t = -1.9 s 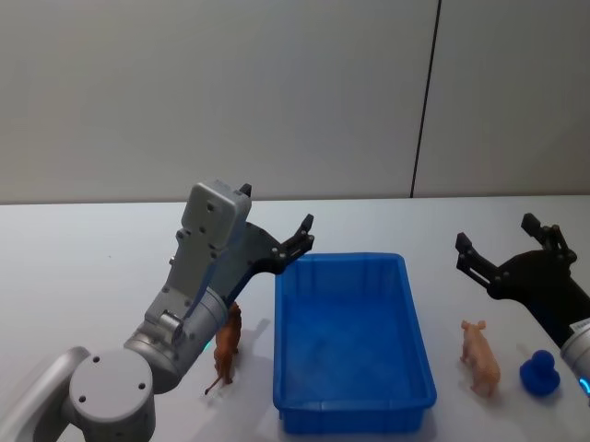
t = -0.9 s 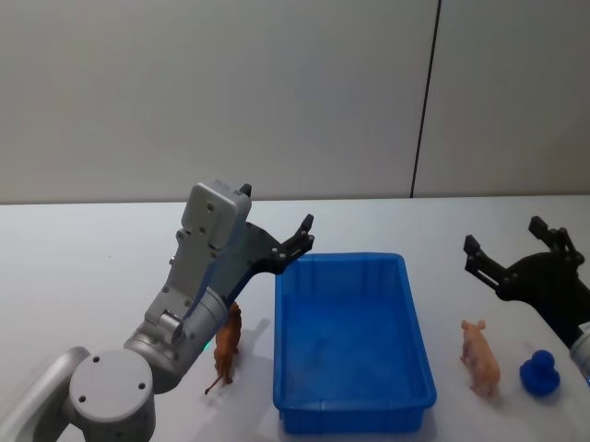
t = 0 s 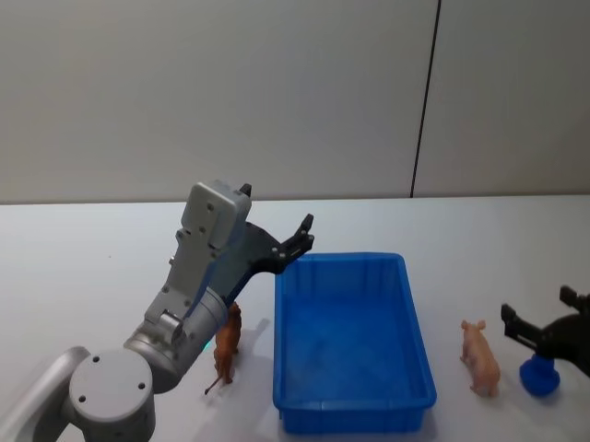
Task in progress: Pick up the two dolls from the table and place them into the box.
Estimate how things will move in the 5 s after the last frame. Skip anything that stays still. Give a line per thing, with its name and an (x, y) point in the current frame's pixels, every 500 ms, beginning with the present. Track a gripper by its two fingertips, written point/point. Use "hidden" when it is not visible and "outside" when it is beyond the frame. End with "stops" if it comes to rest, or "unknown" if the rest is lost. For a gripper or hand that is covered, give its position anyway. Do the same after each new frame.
blue rubber duck: (539, 374) (539, 374) (539, 374) (540, 373) (539, 361) (530, 324) (491, 269) (431, 248) (391, 262) (335, 289) (302, 309)
robot's right gripper: (505, 316)/(560, 297) (504, 351)/(556, 331) (504, 368)/(555, 349) (511, 369)/(547, 356) (527, 360)/(542, 354) (525, 320)/(536, 316) (487, 253)/(496, 248) (415, 236)/(423, 231) (378, 257)/(385, 251) (356, 276)/(376, 261) (354, 279)/(394, 252)

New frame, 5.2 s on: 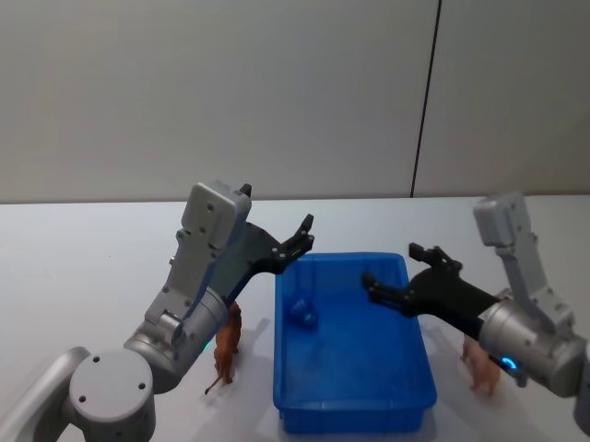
pink toy pig: (480, 358) (480, 358) (480, 358) (480, 358) (479, 353) (477, 347) (473, 332) (458, 278) (421, 288) (368, 339) (339, 374)
robot's right gripper: (367, 280)/(411, 252) (412, 301)/(459, 275) (448, 327)/(495, 303) (459, 353)/(506, 330) (457, 372)/(503, 351) (460, 374)/(487, 362) (467, 354)/(485, 346) (458, 297)/(476, 286) (409, 267)/(427, 255) (369, 289)/(394, 269) (360, 293)/(402, 262)

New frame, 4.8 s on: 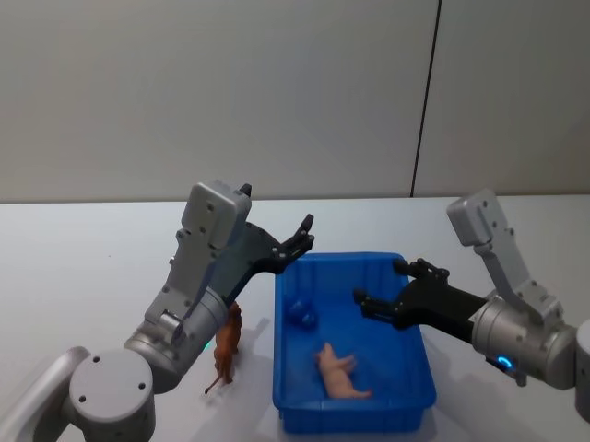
brown toy lion: (227, 342) (227, 342) (227, 342) (227, 342) (227, 342) (227, 342) (227, 342) (227, 342) (227, 342) (221, 335) (216, 309)
robot's left gripper: (248, 186)/(306, 216) (248, 186)/(306, 216) (248, 186)/(306, 216) (238, 194)/(297, 223) (204, 238)/(265, 261) (195, 291)/(255, 311) (194, 325)/(251, 343) (193, 336)/(249, 353) (197, 335)/(244, 350) (207, 335)/(230, 342) (205, 313)/(224, 320)
robot's right gripper: (358, 297)/(394, 269) (382, 287)/(426, 257) (424, 291)/(470, 263) (438, 295)/(485, 267) (443, 296)/(489, 268) stops

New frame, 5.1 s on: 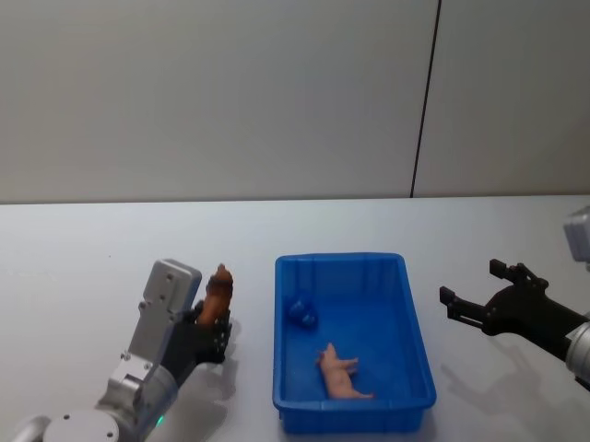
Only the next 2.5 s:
brown toy lion: (215, 303) (223, 240) (264, 212) (296, 228) (380, 346) (376, 371)
robot's left gripper: (203, 304)/(222, 311) (212, 238)/(232, 246) (253, 212)/(273, 222) (285, 229)/(304, 240) (302, 240)/(336, 261) (294, 227)/(345, 260)

